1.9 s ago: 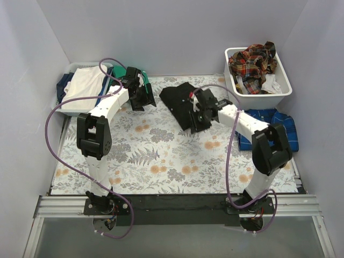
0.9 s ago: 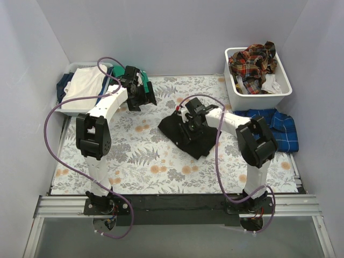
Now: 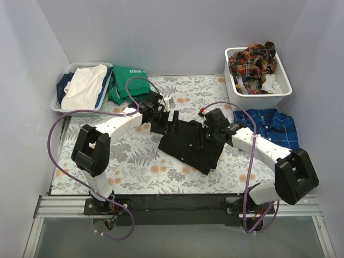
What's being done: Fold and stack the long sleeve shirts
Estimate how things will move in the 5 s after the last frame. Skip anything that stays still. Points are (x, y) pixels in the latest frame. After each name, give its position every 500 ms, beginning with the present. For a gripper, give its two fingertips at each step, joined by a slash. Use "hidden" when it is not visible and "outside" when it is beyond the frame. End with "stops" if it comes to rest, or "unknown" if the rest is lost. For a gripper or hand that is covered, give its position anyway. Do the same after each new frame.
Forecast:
black button-up shirt: (192, 146) (187, 140) (179, 132) (175, 131) (175, 131) (175, 131) (173, 131) (174, 131) (183, 116) (206, 96) (187, 120)
robot's left gripper: (166, 134)/(179, 135) (165, 141)/(179, 143) (152, 140)/(168, 140) (147, 131)/(164, 132) (140, 123)/(157, 120) (136, 129)/(153, 125) (136, 135)/(151, 132) (135, 132)/(151, 129) (129, 108)/(145, 102) (126, 109)/(142, 103) (102, 106)/(117, 95)
robot's right gripper: (194, 148)/(202, 147) (200, 150)/(207, 151) (188, 133)/(194, 133) (185, 120)/(194, 118) (194, 126)/(206, 126) (189, 129)/(200, 130) (179, 129)/(186, 130) (181, 133)/(181, 133) (193, 108)/(194, 108) (203, 89)/(203, 89) (179, 127)/(179, 127)

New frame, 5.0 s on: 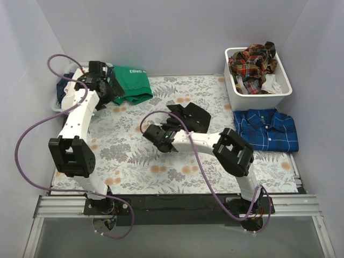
black button-up shirt: (188, 119) (179, 125) (174, 133) (174, 134) (174, 134) (175, 135) (174, 135) (175, 135) (175, 135) (175, 135) (170, 131)
robot's left gripper: (107, 107)/(122, 97) (101, 106)/(115, 94) (104, 108)/(117, 97) (138, 137)/(151, 129) (147, 147)/(158, 140) (152, 146)/(163, 141) (142, 127)/(154, 122) (151, 121)/(161, 116) (156, 126)/(162, 123) (161, 127)/(161, 127) (158, 114)/(158, 114)
robot's right gripper: (183, 125)/(183, 125) (158, 144)/(163, 128) (158, 141)/(170, 125) (171, 123)/(184, 114) (183, 114)/(194, 111) (189, 132)/(196, 131) (186, 135)/(194, 134) (190, 137)/(198, 137) stops

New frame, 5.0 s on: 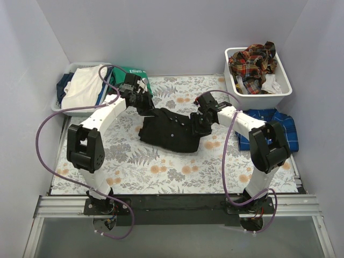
black button-up shirt: (170, 131) (166, 132) (164, 131) (163, 132) (161, 133) (161, 134) (160, 134) (156, 131) (154, 130) (169, 131) (191, 133)
robot's left gripper: (158, 115)/(158, 115) (152, 127)/(152, 127) (139, 121)/(146, 118) (149, 119)/(156, 116) (147, 136)/(153, 133) (130, 112)/(141, 107) (126, 125)/(135, 117) (131, 132)/(138, 125) (136, 133)/(141, 127) (135, 134)/(141, 128) (133, 134)/(139, 127)
robot's right gripper: (190, 136)/(198, 137) (189, 132)/(197, 132) (185, 125)/(192, 124) (172, 130)/(179, 130) (174, 139)/(180, 140) (178, 131)/(192, 132) (180, 143)/(194, 145) (168, 131)/(177, 136) (163, 130)/(167, 132) (170, 134)/(171, 134) (199, 136)/(200, 136)

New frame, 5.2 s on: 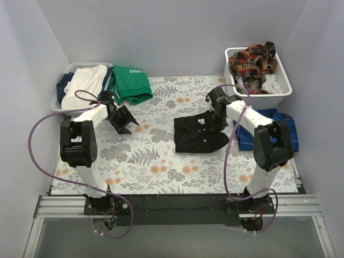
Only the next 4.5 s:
black button-up shirt: (199, 134) (239, 129) (261, 128) (263, 130) (265, 131) (265, 131) (266, 132) stops
robot's left gripper: (132, 132)/(139, 126) (133, 131)/(139, 125) (133, 131)/(140, 125) (133, 132)/(140, 125) (134, 130)/(140, 123) (135, 130)/(141, 123) (134, 130)/(141, 123) (132, 130)/(144, 120) (135, 119)/(150, 114) (132, 115)/(148, 112)
robot's right gripper: (213, 133)/(214, 132) (253, 125)/(255, 124) (276, 128)/(278, 128) (282, 128)/(290, 130) (276, 116)/(295, 121) (242, 130)/(254, 133) (239, 137)/(251, 140) (239, 123)/(254, 126) (204, 130)/(220, 127) (192, 132)/(207, 127)

